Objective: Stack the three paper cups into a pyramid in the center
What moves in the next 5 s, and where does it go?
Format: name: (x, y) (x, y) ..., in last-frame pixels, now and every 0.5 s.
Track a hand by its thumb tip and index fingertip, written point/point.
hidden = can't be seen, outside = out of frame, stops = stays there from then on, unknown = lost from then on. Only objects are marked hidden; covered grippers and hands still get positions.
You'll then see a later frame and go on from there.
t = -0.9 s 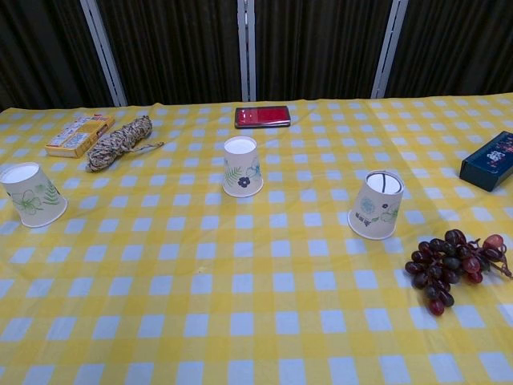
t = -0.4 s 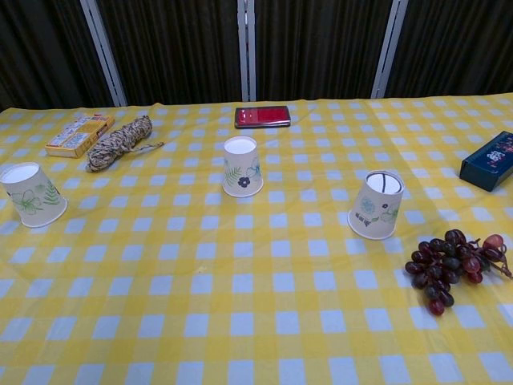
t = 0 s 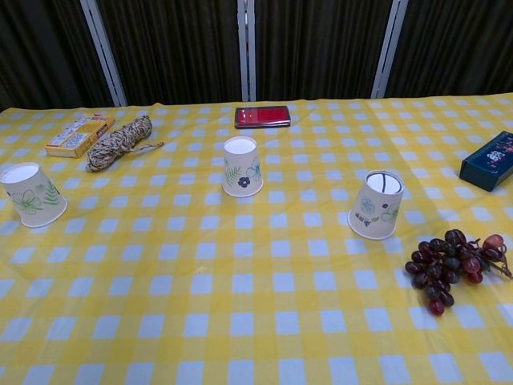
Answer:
paper cup with green flower print: (34, 195) (34, 195) (34, 195) (35, 195) (53, 171) (118, 145) (192, 159) (208, 167) stops
left robot hand: outside outside (0, 183)/(13, 148) (10, 190)/(27, 160) (31, 169)/(49, 140) (99, 143)/(115, 114) (176, 155)/(191, 129) (196, 168)/(210, 137) (178, 168)/(199, 108) outside outside

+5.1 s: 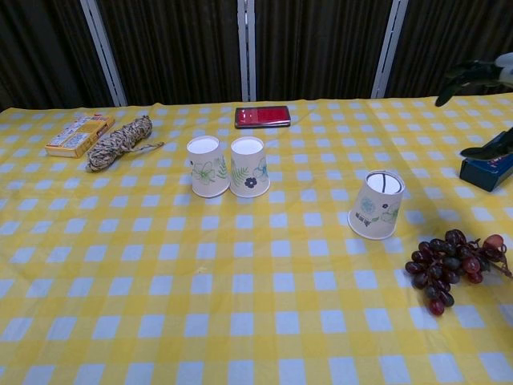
paper cup with black line on base: (376, 205) (376, 205) (376, 205) (373, 197) (338, 159) (268, 110) (231, 114) (218, 124) stops
right robot hand: (461, 153)/(437, 105) (411, 187)/(386, 142) (400, 205)/(376, 161) (390, 200)/(374, 163) (351, 159)/(341, 123) (278, 107)/(272, 72) (236, 111)/(233, 78) (223, 121)/(219, 89) (226, 123)/(224, 91) (236, 123)/(223, 79) (323, 118)/(308, 63)

